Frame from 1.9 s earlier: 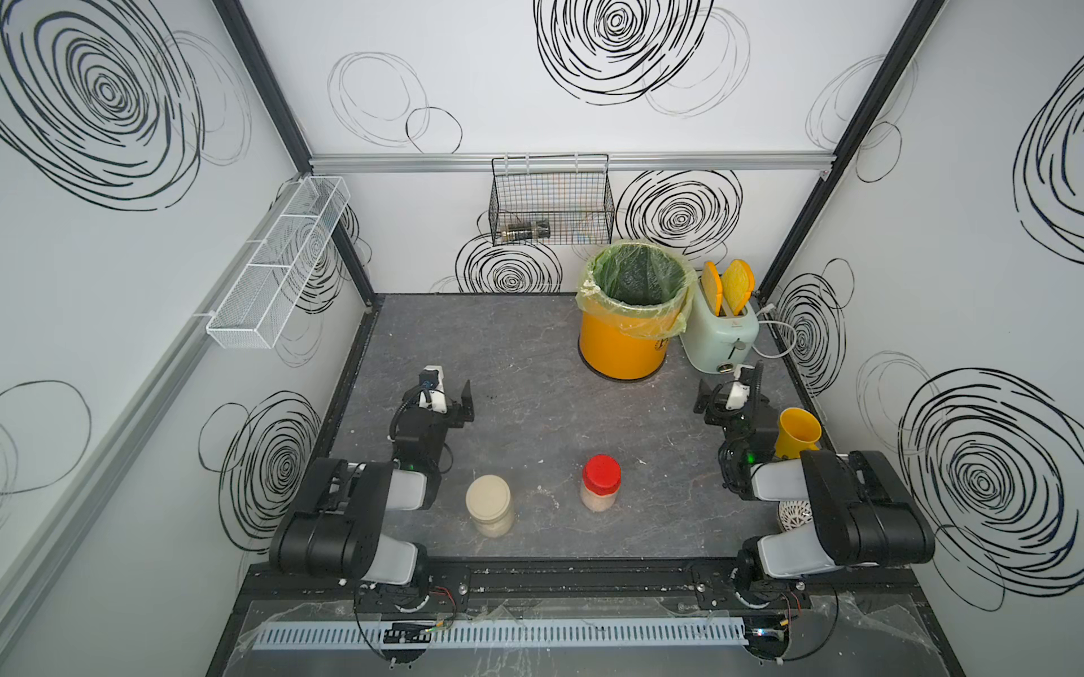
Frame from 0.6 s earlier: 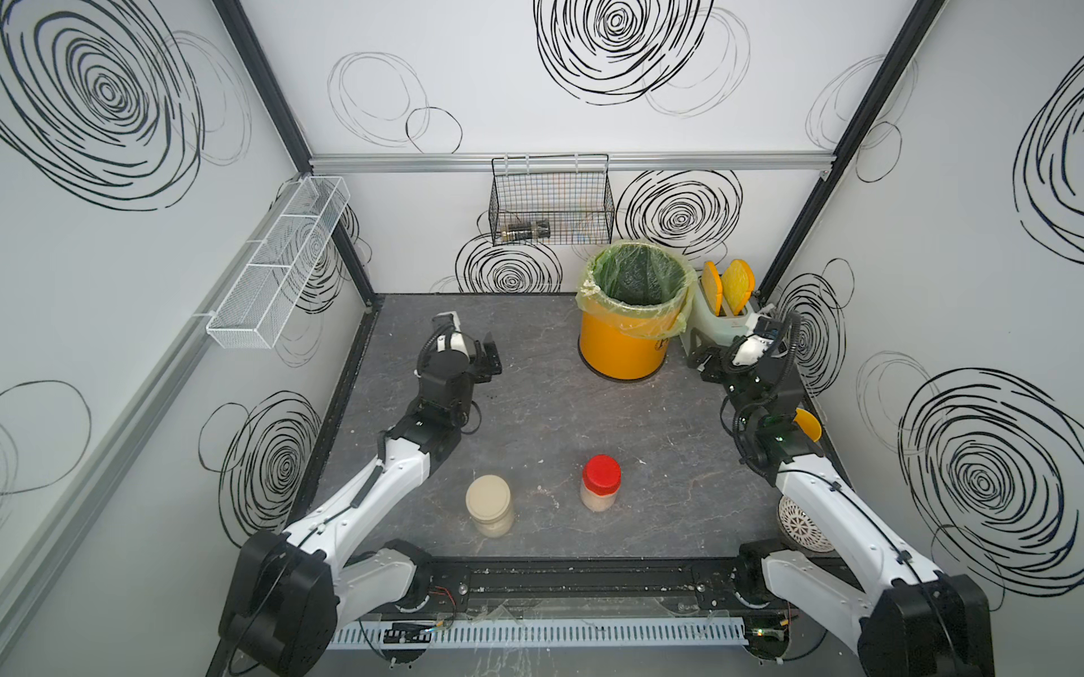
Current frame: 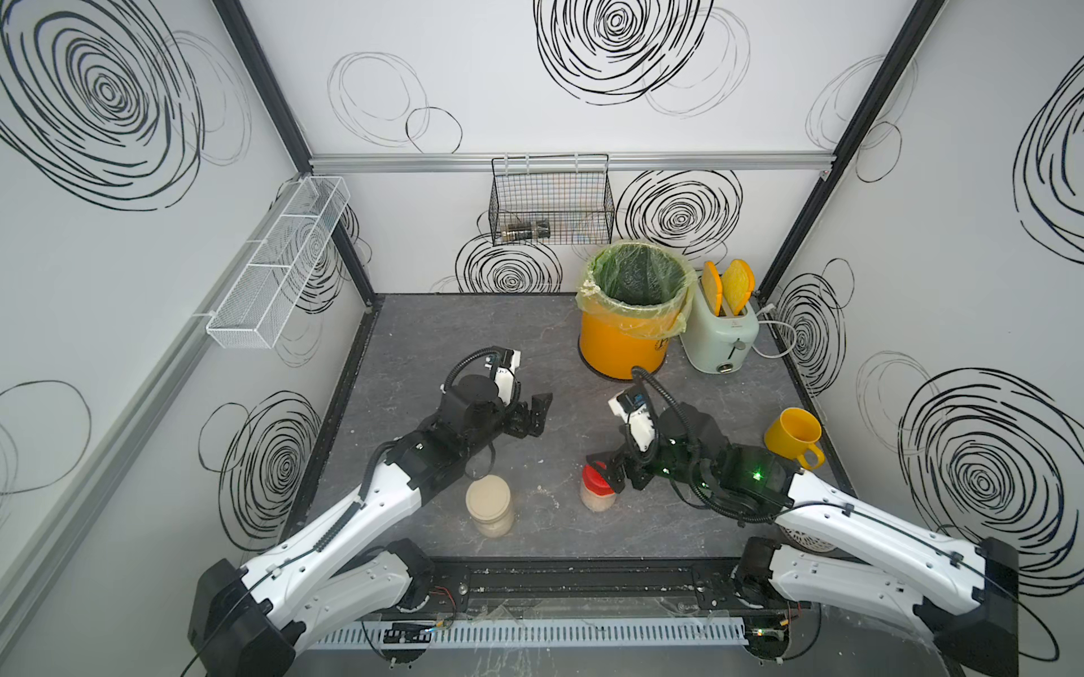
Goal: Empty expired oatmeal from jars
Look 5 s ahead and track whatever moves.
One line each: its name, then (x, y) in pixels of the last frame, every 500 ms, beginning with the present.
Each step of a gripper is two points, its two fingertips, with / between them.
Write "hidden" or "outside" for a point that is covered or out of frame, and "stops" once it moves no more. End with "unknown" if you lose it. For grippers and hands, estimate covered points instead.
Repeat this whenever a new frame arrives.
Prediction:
clear oatmeal jar: (600, 487) (600, 487) (600, 487) (601, 480) (604, 471) (610, 450) (620, 421) (615, 413) (608, 417) (601, 421) (600, 420)
red jar lid: (601, 474) (601, 474) (601, 472) (606, 465) (611, 456) (620, 435) (632, 408) (628, 399) (623, 401) stops
robot's left gripper: (509, 384)/(550, 396) (510, 406)/(549, 417) (516, 409)/(554, 420) (519, 410)/(556, 421) (520, 409)/(557, 421) (550, 419)/(583, 451) (580, 416)/(604, 462) (587, 407)/(610, 453) (587, 394)/(613, 440) stops
robot's right gripper: (588, 458)/(620, 429) (587, 490)/(620, 457) (586, 492)/(617, 460) (587, 494)/(614, 466) (592, 482)/(618, 459) (608, 455)/(636, 436) (613, 427)/(641, 407) (608, 422)/(634, 397) (602, 425)/(625, 399) (598, 429)/(620, 402) (595, 430)/(617, 402)

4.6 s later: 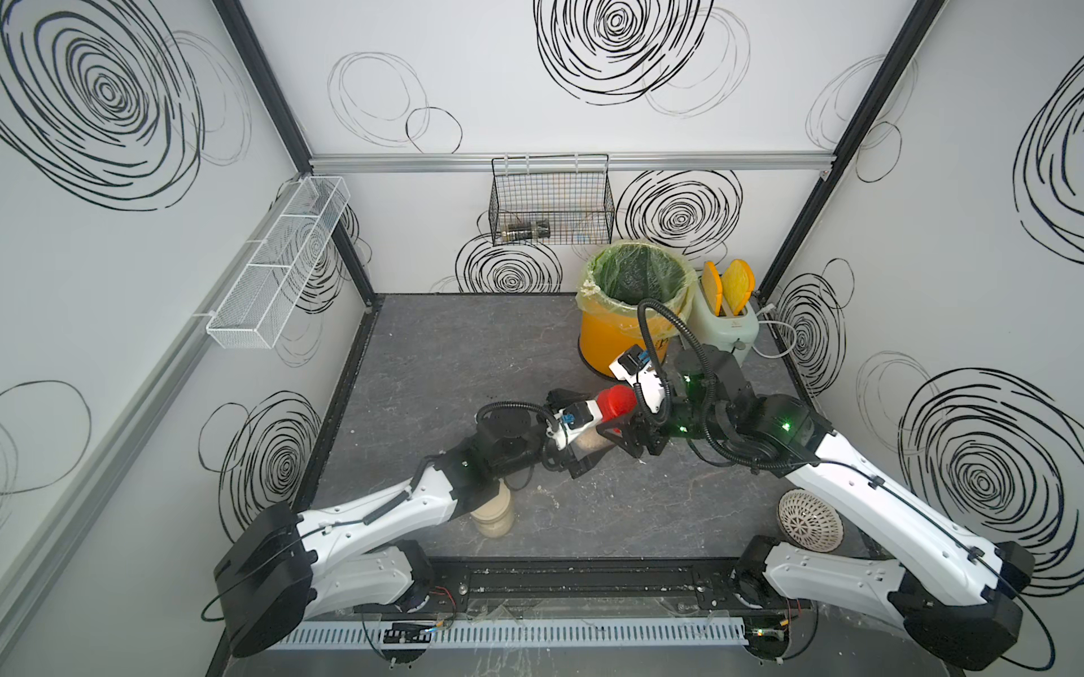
robot's left gripper: (592, 396)/(615, 445) (594, 399)/(615, 443) (593, 396)/(612, 434) (581, 391)/(604, 426) (580, 394)/(603, 428) (580, 394)/(603, 428) (579, 397)/(601, 432) (583, 411)/(602, 450) (580, 403)/(601, 442) (580, 395)/(603, 431) (580, 396)/(603, 432)
robot's right gripper: (597, 430)/(618, 402) (595, 429)/(616, 401) (593, 433)/(620, 398) (613, 407)/(646, 387) (583, 396)/(622, 382) (581, 400)/(614, 386) (584, 404)/(608, 390) (595, 432)/(608, 404) (610, 435)/(634, 396) (596, 391)/(631, 381) (586, 397)/(611, 389)

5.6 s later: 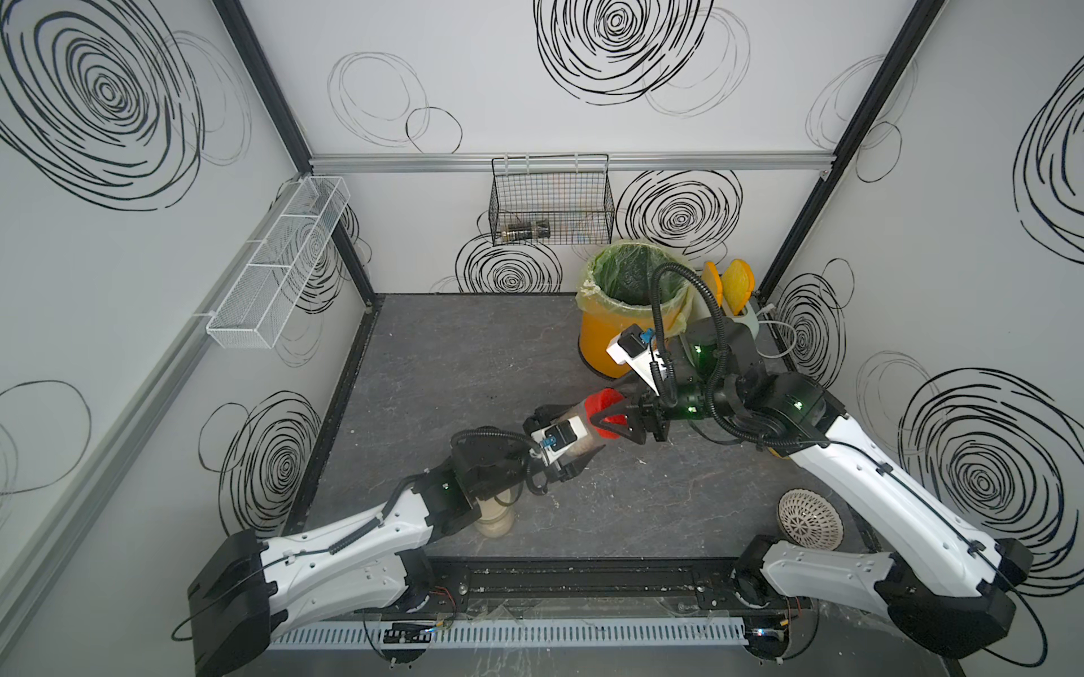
clear oatmeal jar: (583, 428) (578, 422) (576, 414) (576, 410) (576, 410) (576, 410) (576, 412) (578, 418) (584, 426) (582, 421) (571, 404)
red jar lid: (605, 413) (597, 403) (595, 394) (594, 389) (594, 389) (594, 389) (594, 392) (598, 399) (608, 409) (621, 419) (635, 427)
robot's left gripper: (581, 403)/(602, 441) (577, 397)/(599, 436) (569, 384)/(595, 417) (569, 383)/(596, 415) (569, 383)/(596, 415) (569, 384)/(596, 416) (569, 387)/(595, 419) (572, 390)/(597, 424) (586, 403)/(606, 443) (574, 395)/(597, 431) (562, 386)/(589, 420)
robot's right gripper: (593, 418)/(604, 393) (603, 429)/(618, 381) (614, 379)/(643, 362) (581, 381)/(615, 370) (577, 387)/(607, 374) (579, 388)/(602, 376) (579, 393)/(601, 379) (583, 405)/(600, 381) (604, 434)/(609, 396) (625, 425)/(630, 383) (642, 403)/(659, 371)

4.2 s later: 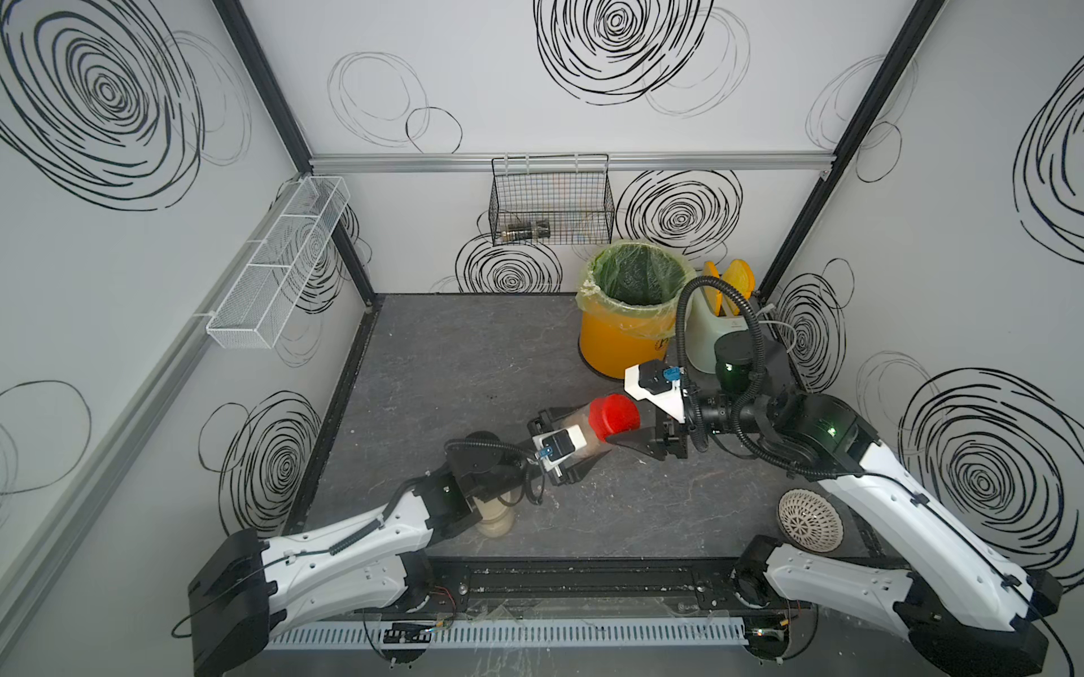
clear oatmeal jar: (588, 430) (577, 413) (565, 397) (566, 393) (573, 396) (575, 398) (590, 407) (603, 425) (603, 425) (601, 425) (591, 431)
red jar lid: (613, 415) (627, 423) (642, 431) (642, 462) stops
robot's left gripper: (587, 404)/(607, 444) (573, 393)/(596, 429) (553, 378)/(583, 410) (556, 379)/(585, 411) (565, 385)/(593, 417) (565, 384)/(593, 416) (583, 395)/(607, 430) (596, 406)/(616, 445) (595, 405)/(615, 444) (591, 405)/(613, 447) (577, 407)/(605, 457)
robot's right gripper: (608, 435)/(611, 395) (626, 420)/(632, 379) (633, 427)/(654, 409) (626, 461)/(650, 454) (628, 465)/(654, 462) (627, 451)/(657, 447) (642, 423)/(658, 393) (622, 385)/(638, 374) (620, 403)/(630, 396) (617, 403)/(620, 401) (614, 411)/(617, 410)

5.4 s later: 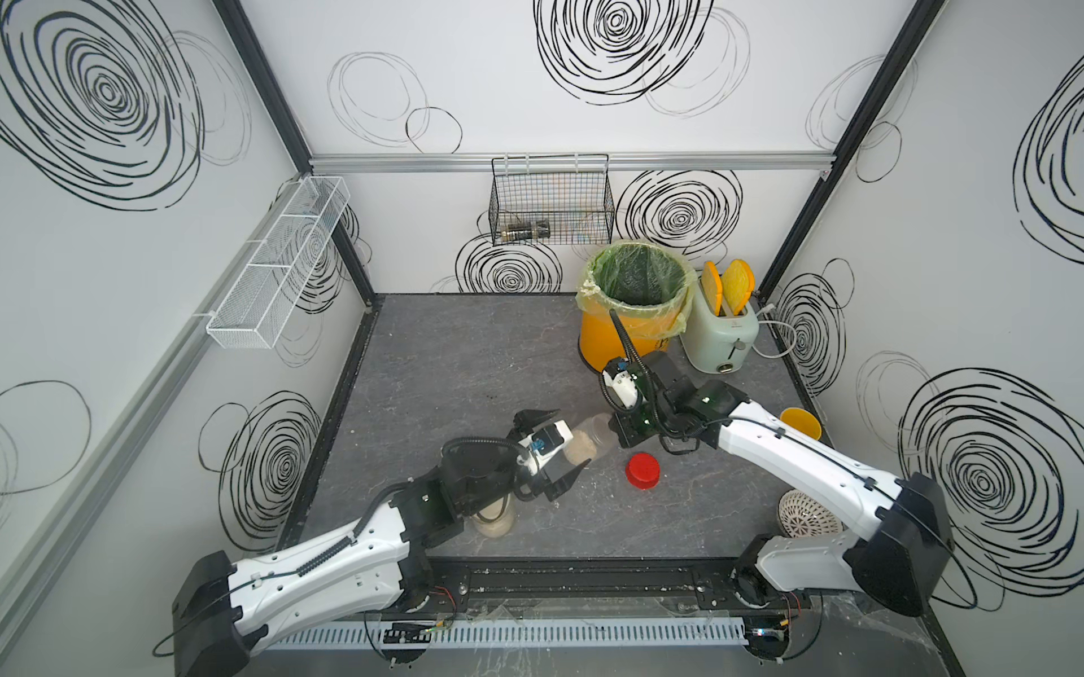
clear oatmeal jar: (591, 440) (584, 449) (571, 450) stops
robot's left gripper: (559, 411)/(588, 458) (538, 402)/(571, 440) (537, 402)/(571, 438) (533, 377)/(571, 399) (541, 403)/(572, 416) (544, 416)/(570, 426) (551, 345)/(591, 354) (576, 286)/(613, 292) (590, 281)/(624, 287) stops
robot's right gripper: (610, 426)/(612, 425) (601, 436)/(606, 434) (599, 419)/(604, 416) (614, 417)/(643, 401) (621, 418)/(650, 401) (631, 406)/(659, 394) (679, 277)/(706, 283) (676, 247)/(700, 253) (656, 247)/(677, 252) (649, 255)/(668, 258) (664, 252)/(689, 255)

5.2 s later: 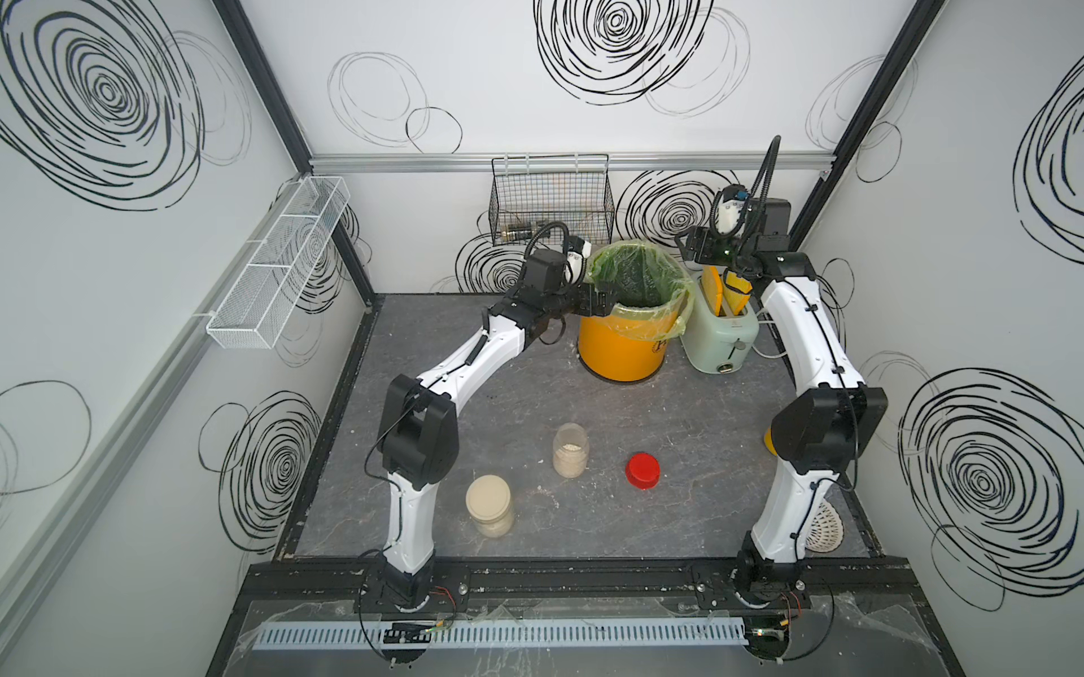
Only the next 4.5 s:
orange bin with green liner: (632, 313) (627, 313) (616, 319) (606, 328) (603, 337) (600, 345) stops
robot's left gripper: (588, 286)/(623, 291) (587, 286)/(622, 291) (576, 288)/(611, 292) (554, 299)/(591, 302) (554, 289)/(592, 292) (546, 292)/(586, 293) (534, 315)/(576, 321) (531, 382)/(565, 390) (544, 417)/(571, 427) (551, 428)/(567, 434)
robot's right gripper: (676, 237)/(705, 240) (651, 261)/(673, 264) (642, 268)/(662, 270) (625, 292)/(645, 292) (640, 273)/(666, 275) (643, 265)/(670, 266) (646, 289)/(675, 286) (625, 400)/(657, 377) (622, 431)/(655, 407) (626, 427)/(662, 402)

